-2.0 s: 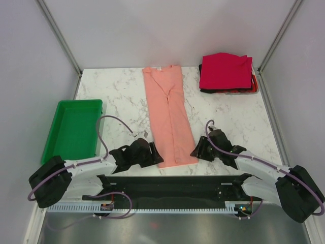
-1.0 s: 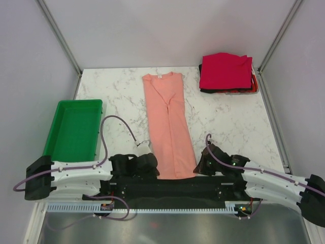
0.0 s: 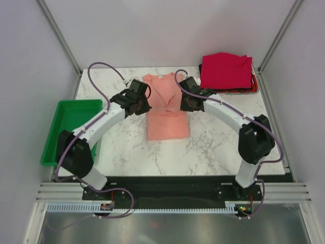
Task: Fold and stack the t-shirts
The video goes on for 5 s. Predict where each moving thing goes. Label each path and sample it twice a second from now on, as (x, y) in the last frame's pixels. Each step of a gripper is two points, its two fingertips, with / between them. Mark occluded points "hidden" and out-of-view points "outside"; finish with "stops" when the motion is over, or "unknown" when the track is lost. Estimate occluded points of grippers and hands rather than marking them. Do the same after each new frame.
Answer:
salmon pink t-shirt: (165, 107) (165, 106) (165, 106) (165, 106) (165, 106) (165, 106) (165, 106) (164, 106) (165, 120) stops
robot's left gripper: (148, 110)/(148, 110) (147, 107)/(147, 107) (139, 96)/(153, 89) (138, 118)/(151, 112) (140, 141)/(151, 135) (145, 140)/(153, 135) (148, 137)/(148, 137) (148, 127)/(148, 127) (147, 150)/(147, 150) (148, 131)/(148, 131) (147, 106)/(147, 106)
robot's right gripper: (184, 109)/(184, 109) (181, 108)/(181, 108) (172, 92)/(186, 94) (184, 115)/(196, 118) (182, 132)/(190, 135) (185, 134)/(187, 134) (186, 134)/(186, 134) (187, 126)/(187, 126) (190, 148)/(190, 148) (190, 128)/(190, 128) (190, 110)/(190, 110)

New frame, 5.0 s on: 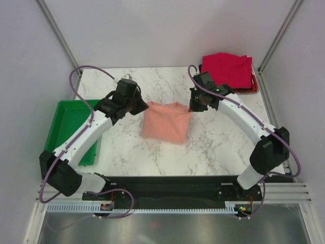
salmon pink t-shirt: (166, 122) (165, 115) (165, 115) (165, 114) (165, 114) (166, 115) (166, 115) (166, 114) (156, 119) (173, 106) (202, 83)
robot's left gripper: (147, 107)/(147, 107) (149, 92)/(149, 92) (152, 97)/(160, 92) (146, 94)/(156, 88) (153, 121)/(161, 117) (148, 108)/(158, 104) (130, 129)/(142, 126) (104, 132)/(121, 129) (102, 134)/(118, 131) stops
robot's right gripper: (190, 110)/(190, 110) (188, 100)/(188, 100) (184, 99)/(197, 101) (175, 96)/(187, 100) (172, 114)/(181, 119) (175, 106)/(188, 109) (184, 112)/(196, 116) (178, 105)/(188, 110) (173, 114)/(173, 114) (183, 97)/(183, 97) (207, 69)/(207, 69)

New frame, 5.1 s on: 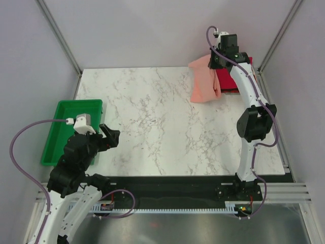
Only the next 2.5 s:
salmon pink t-shirt: (206, 80) (215, 69) (220, 67) (225, 65) stops
robot's right gripper: (210, 65)/(210, 65) (224, 54)/(224, 54) (234, 54)/(234, 54) (241, 51)/(243, 51) (247, 36)/(264, 41) (214, 67)/(232, 70)

